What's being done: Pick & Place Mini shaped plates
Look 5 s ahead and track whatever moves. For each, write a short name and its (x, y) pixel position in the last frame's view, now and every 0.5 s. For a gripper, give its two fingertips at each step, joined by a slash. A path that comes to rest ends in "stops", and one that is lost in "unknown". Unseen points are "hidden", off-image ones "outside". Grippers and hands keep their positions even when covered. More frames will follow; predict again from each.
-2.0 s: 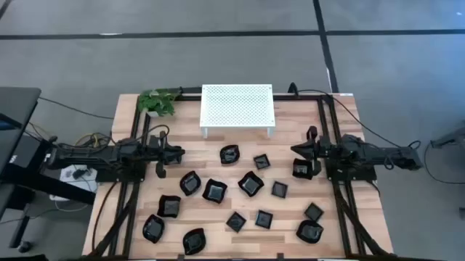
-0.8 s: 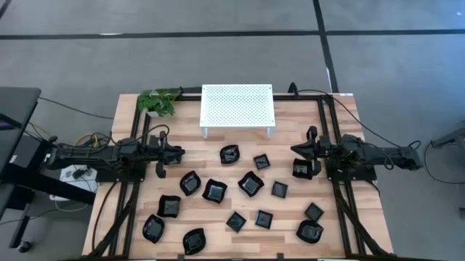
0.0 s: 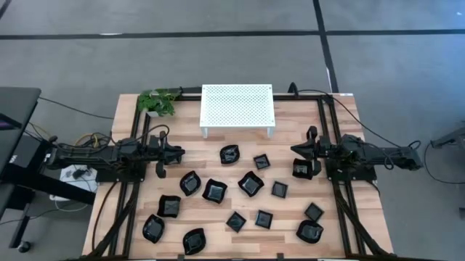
robot's left gripper: (185, 152)/(185, 153) (185, 152)/(185, 153) (185, 152)/(185, 153) (185, 152)/(185, 153) (185, 152)/(185, 153) (185, 151)/(185, 152) (184, 141)/(184, 143) (181, 146)/(182, 152) (181, 161)/(182, 166) (175, 161)/(177, 166) (173, 163)/(174, 166)
robot's right gripper: (290, 148)/(290, 147) (290, 148)/(290, 147) (290, 148)/(290, 147) (290, 148)/(290, 147) (290, 148)/(290, 147) (290, 148)/(290, 147) (290, 148)/(290, 147) (290, 148)/(290, 147) (290, 148)/(290, 147) (296, 142)/(296, 142) (301, 139)/(302, 135)

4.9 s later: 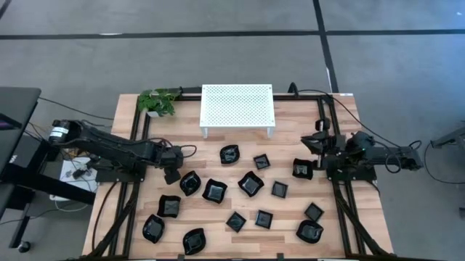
black wavy square bowl: hidden (186, 146) (197, 126) (209, 105) (213, 106) stops
black wavy square bowl: (215, 191) (215, 191) (215, 191) (215, 191) (215, 191) (215, 191) (215, 191) (215, 191) (215, 191) (213, 178) (209, 146)
robot's left gripper: (173, 162)/(175, 166) (180, 160)/(180, 160) (200, 133)/(200, 133) (211, 115)/(211, 115) (214, 114)/(214, 115) (215, 111)/(215, 115) (217, 126)/(217, 132) (213, 192)/(211, 198) (213, 198)/(211, 204) (212, 201)/(212, 201) (216, 173)/(216, 173)
robot's right gripper: (301, 139)/(301, 137) (288, 133)/(290, 124) (268, 134)/(271, 126) (258, 132)/(261, 124) (260, 125)/(263, 118) (260, 123)/(263, 116) (259, 125)/(262, 118) (259, 128)/(261, 121) (259, 127)/(261, 121) (257, 125)/(260, 119) (256, 123)/(258, 116)

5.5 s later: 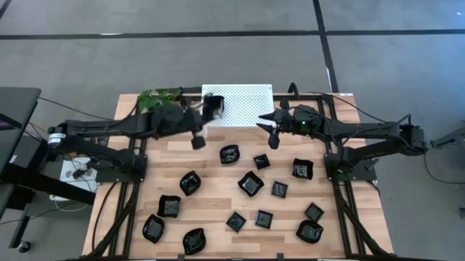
black wavy square bowl: (204, 115) (213, 103) stops
black wavy square bowl: (303, 169) (303, 169) (303, 169) (303, 169) (303, 169) (303, 169) hidden (303, 169) (298, 167) (273, 162) (248, 157)
robot's left gripper: (213, 118)/(213, 118) (214, 112)/(214, 113) (213, 111)/(213, 112) (215, 111)/(215, 115) (220, 127)/(220, 132) (220, 132)/(220, 138) (220, 132)/(220, 137) (220, 132)/(221, 137) (220, 132)/(221, 137) (225, 139)/(225, 144) (231, 149)/(229, 154)
robot's right gripper: (256, 123)/(259, 117) (257, 124)/(259, 118) (257, 124)/(259, 118) (257, 124)/(259, 118) (257, 140)/(258, 133) (273, 168)/(274, 161) (300, 182)/(303, 176) (302, 180)/(305, 174) (303, 177)/(305, 173) (288, 175)/(288, 174) (250, 160)/(250, 159)

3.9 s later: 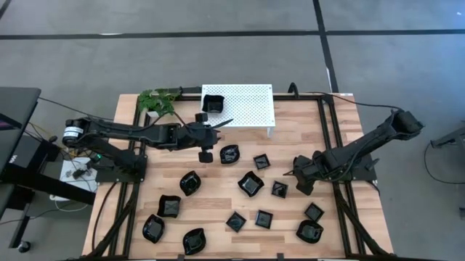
black wavy square bowl: (303, 167) (278, 163) (253, 158) (227, 154) (225, 153) (223, 153) (220, 153) (219, 153) (218, 150) (217, 132) (216, 115)
robot's left gripper: (220, 132)/(221, 137) (223, 135)/(223, 140) (231, 149)/(229, 154) (224, 157)/(223, 162) (219, 159)/(218, 164) (222, 155)/(222, 160) (222, 157)/(221, 161) (221, 157)/(221, 162) (221, 160)/(221, 160) (222, 160)/(222, 160) (222, 128)/(222, 128)
robot's right gripper: (303, 178)/(306, 172) (294, 178)/(295, 177) (257, 160)/(257, 160) (236, 158)/(236, 158) (227, 158)/(227, 157) (228, 159)/(228, 159) (227, 160)/(227, 160) (225, 157)/(225, 157) (224, 159)/(224, 157) (234, 149)/(234, 141) (260, 146)/(260, 140)

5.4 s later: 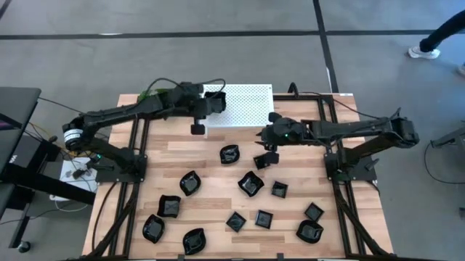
robot's left gripper: (214, 111)/(214, 111) (210, 114)/(210, 115) (212, 112)/(211, 115) (215, 117)/(214, 121) (219, 122)/(219, 122) (222, 113)/(222, 113) (221, 143)/(221, 143) (192, 182)/(191, 188) (174, 211)/(174, 216) (171, 216)/(172, 220) (175, 215)/(175, 215)
robot's right gripper: (255, 141)/(256, 135) (254, 143)/(254, 137) (253, 142)/(254, 136) (253, 142)/(254, 137) (253, 142)/(254, 136) (252, 141)/(252, 135) (252, 152)/(252, 146) (253, 165)/(252, 155) (253, 164)/(252, 155) (250, 161)/(249, 151) (247, 151)/(246, 141)

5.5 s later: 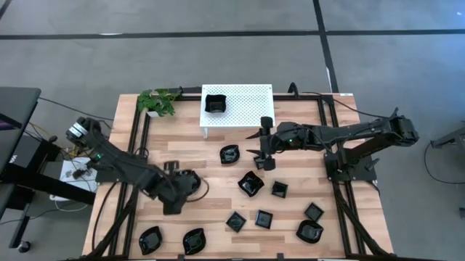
black wavy square bowl: (180, 180) (202, 124) (211, 106) (216, 103) stops
black wavy square bowl: (251, 183) (251, 183) (251, 183) (251, 183) (251, 183) (251, 183) (251, 183) (251, 183) (253, 182) (249, 178) (236, 152)
small black square plate: (262, 161) (262, 161) (262, 161) (262, 161) (262, 161) (262, 161) (262, 161) (262, 161) (262, 161) (267, 152) hidden
robot's left gripper: (183, 187)/(183, 187) (205, 126)/(205, 126) (215, 109)/(215, 109) (216, 111)/(216, 111) (217, 107)/(217, 110) (223, 112)/(223, 117) (215, 148)/(215, 153) (212, 167)/(210, 172) (214, 166)/(213, 171) (215, 166)/(214, 171) (206, 155)/(205, 160)
robot's right gripper: (246, 149)/(246, 139) (246, 149)/(247, 140) (249, 151)/(250, 143) (249, 151)/(250, 143) (249, 151)/(250, 142) (249, 151)/(250, 142) (254, 162)/(253, 154) (265, 194)/(262, 187) (262, 191)/(260, 185) (254, 183)/(254, 182) (241, 159)/(240, 159)

